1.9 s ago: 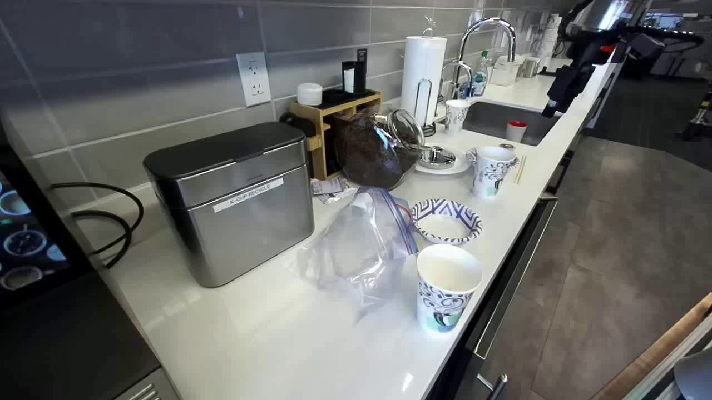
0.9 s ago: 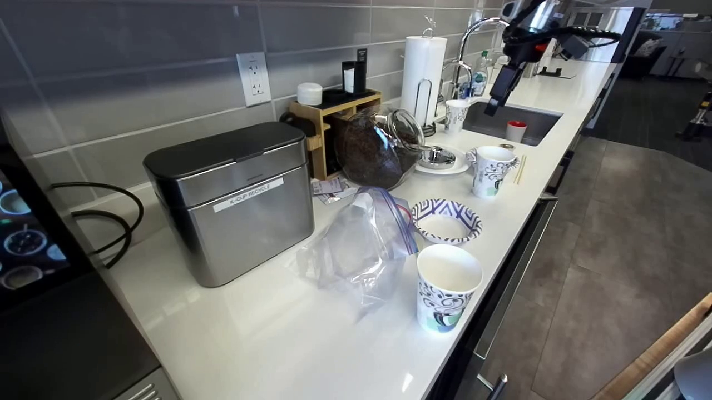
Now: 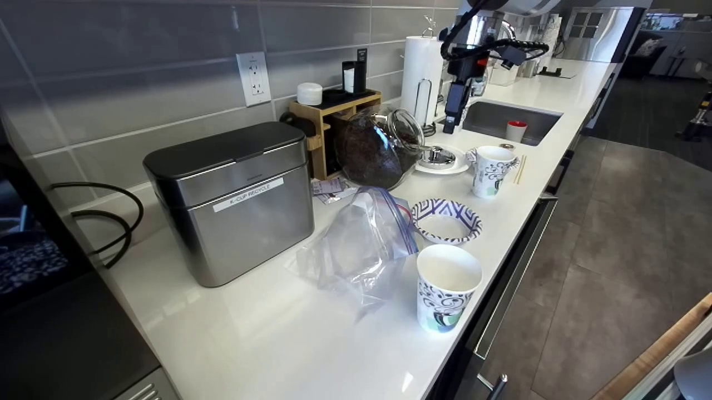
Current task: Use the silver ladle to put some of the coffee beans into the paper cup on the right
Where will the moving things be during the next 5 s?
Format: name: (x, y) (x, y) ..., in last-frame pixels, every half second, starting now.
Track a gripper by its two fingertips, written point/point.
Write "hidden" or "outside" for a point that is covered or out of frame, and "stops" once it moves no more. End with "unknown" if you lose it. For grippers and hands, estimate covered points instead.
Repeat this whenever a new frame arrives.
gripper: (454, 125)/(449, 133) (452, 134)/(446, 142) (450, 141)/(441, 150) (443, 141)/(432, 151) (436, 142)/(424, 153) (434, 145)/(422, 155) (428, 153)/(423, 157) (429, 153)/(425, 156) (430, 141)/(427, 145) (426, 139)/(426, 144) (432, 146)/(432, 150)

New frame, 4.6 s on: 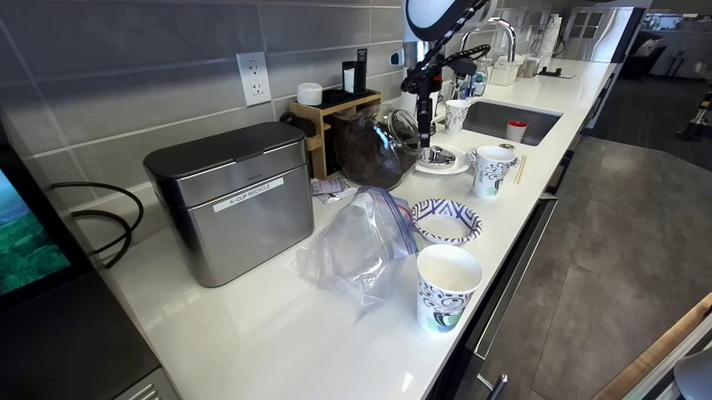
gripper: (426, 142)/(426, 146) (433, 145)/(433, 149) (437, 144)/(437, 151) (439, 142)/(439, 149) (444, 150)/(441, 147) (444, 159)/(437, 152) (445, 161)/(436, 150) (443, 157)/(434, 143) (437, 154)/(429, 139) (432, 154)/(429, 148) (430, 151)/(430, 150)

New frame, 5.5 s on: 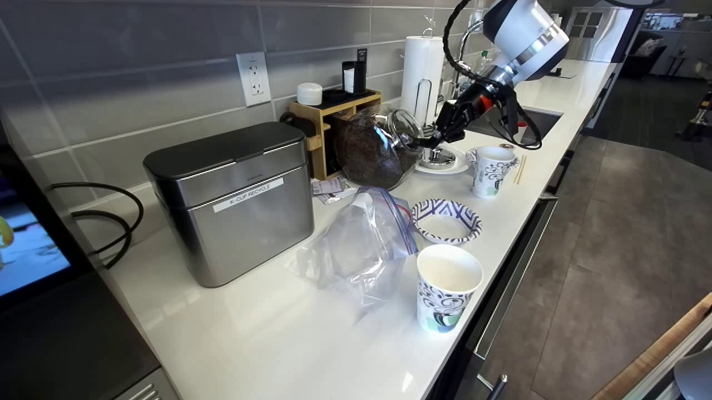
silver ladle: (407, 141) (405, 126) (408, 129) (403, 132) (398, 135) (394, 138) (395, 136) (396, 134) (399, 132) (411, 127) (430, 129)
gripper: (430, 149)/(429, 148) (431, 131)/(431, 130) (436, 131)/(436, 130) (435, 138)/(435, 138) (425, 139)/(424, 138) (419, 142)/(419, 142) (419, 138)/(419, 137) (415, 134)/(415, 133) (423, 130)/(423, 129) (440, 127)/(440, 126) (458, 130)/(457, 129)

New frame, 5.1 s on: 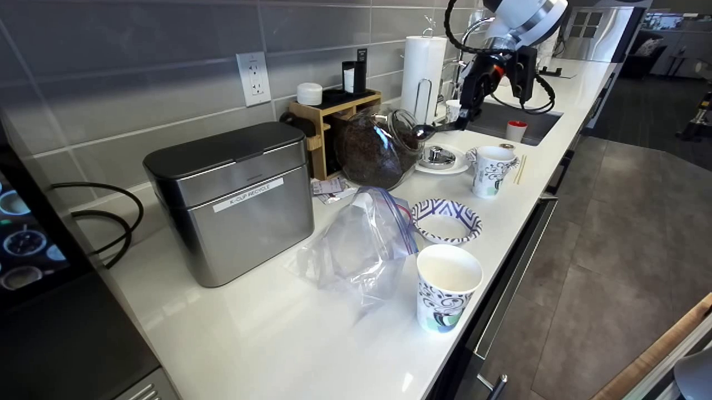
silver ladle: (433, 130) (451, 134) (472, 129) (484, 129) (496, 130) (506, 130) stops
gripper: (460, 131)/(460, 130) (481, 134)/(481, 133) (505, 129)/(505, 128) (521, 125)/(521, 124) (530, 126)/(530, 126) (540, 126)/(540, 126) (543, 124)/(543, 123) stops

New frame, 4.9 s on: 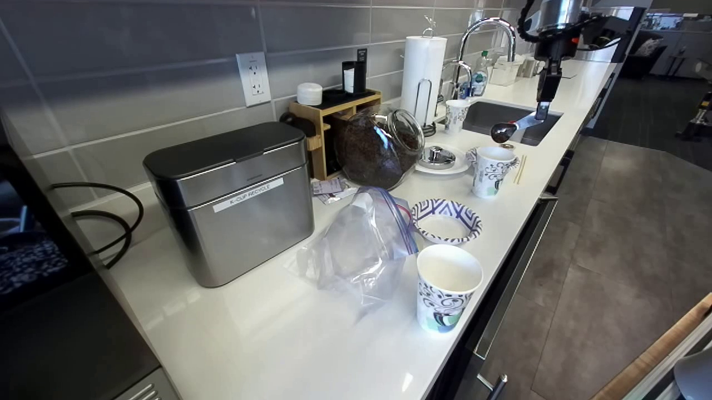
silver ladle: (511, 128) (512, 127) (513, 125) (513, 124) (512, 124) (507, 122) (503, 122) (504, 119) (505, 117) (503, 114) (486, 114)
gripper: (541, 120)/(541, 120) (541, 119)/(542, 119) (541, 115)/(542, 116) (542, 113)/(543, 113) (541, 111)/(541, 111) (537, 107)/(537, 108) (530, 107)/(530, 108) (532, 103)/(532, 103) (533, 102)/(533, 103) (535, 99)/(535, 100) (530, 106)/(530, 106)

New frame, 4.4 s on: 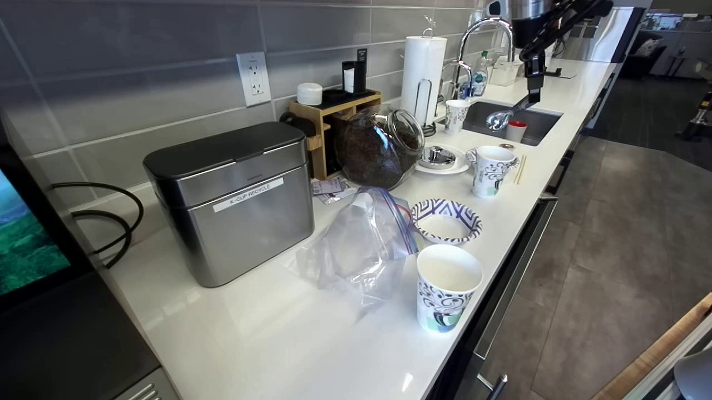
silver ladle: (506, 114) (489, 114) (473, 114) (455, 114) (436, 115) (425, 119) (414, 124) (403, 128) (395, 133) (391, 135) (388, 135)
gripper: (534, 99)/(534, 100) (533, 104)/(533, 104) (508, 110)/(508, 110) (482, 116)/(482, 116) (461, 119)/(461, 119) (451, 123)/(451, 122) (441, 128)/(440, 128) (429, 132)/(428, 132) (420, 135)/(419, 135) (411, 137)/(411, 136) (408, 135)/(407, 135)

